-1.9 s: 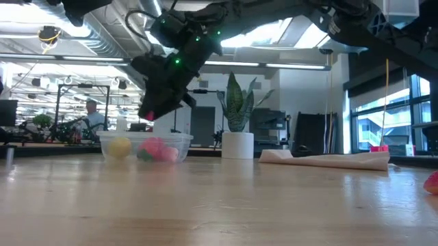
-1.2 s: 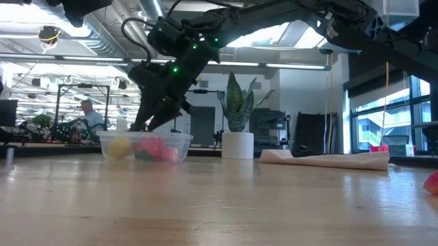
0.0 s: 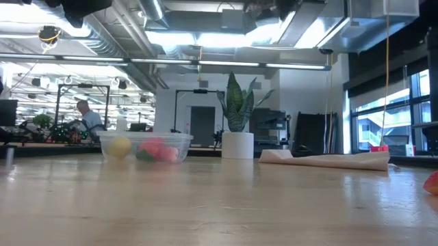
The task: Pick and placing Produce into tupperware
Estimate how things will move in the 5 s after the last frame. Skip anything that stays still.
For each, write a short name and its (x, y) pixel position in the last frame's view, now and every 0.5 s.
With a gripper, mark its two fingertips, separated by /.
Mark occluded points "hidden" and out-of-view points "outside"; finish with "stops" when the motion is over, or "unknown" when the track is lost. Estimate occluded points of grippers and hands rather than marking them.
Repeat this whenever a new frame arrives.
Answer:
red strawberry with green leaves: (435, 183) (435, 183) (435, 183) (435, 183) (435, 183) (417, 180) (375, 160) (309, 121) hidden hidden (138, 115)
robot's right gripper: (295, 2)/(282, 22) (401, 84)/(385, 97) outside outside outside outside outside (287, 86)/(287, 86) (194, 6)/(194, 6) (156, 56)/(156, 56) (148, 128)/(148, 128)

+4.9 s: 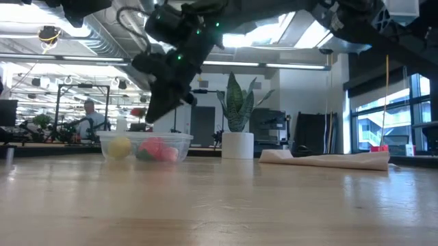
red strawberry with green leaves: (138, 113) (137, 126) (135, 139) (133, 152) stops
robot's left gripper: (112, 3)/outside (112, 3)/outside (112, 3)/outside (112, 3)/outside outside outside (110, 4)/outside (110, 33)/(117, 27) (121, 49)/(123, 40) (121, 67)/(126, 61) (112, 56)/(117, 50)
robot's right gripper: (148, 122)/(148, 122) (150, 135)/(150, 135) (147, 133)/(149, 133) (158, 63)/(161, 66) outside/(221, 1) outside (305, 35)/(308, 36) (333, 63)/(335, 64) (341, 60)/(343, 62) (343, 67)/(345, 69) (346, 67)/(349, 69)

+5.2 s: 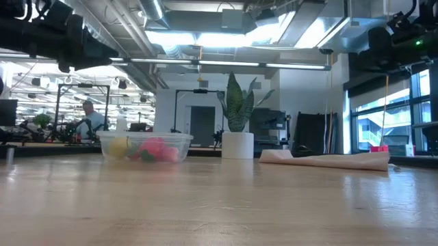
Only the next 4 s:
robot's left gripper: (112, 61)/(117, 55) (114, 76)/(119, 69) stops
robot's right gripper: (346, 67)/(348, 69) (337, 81)/(339, 84) stops

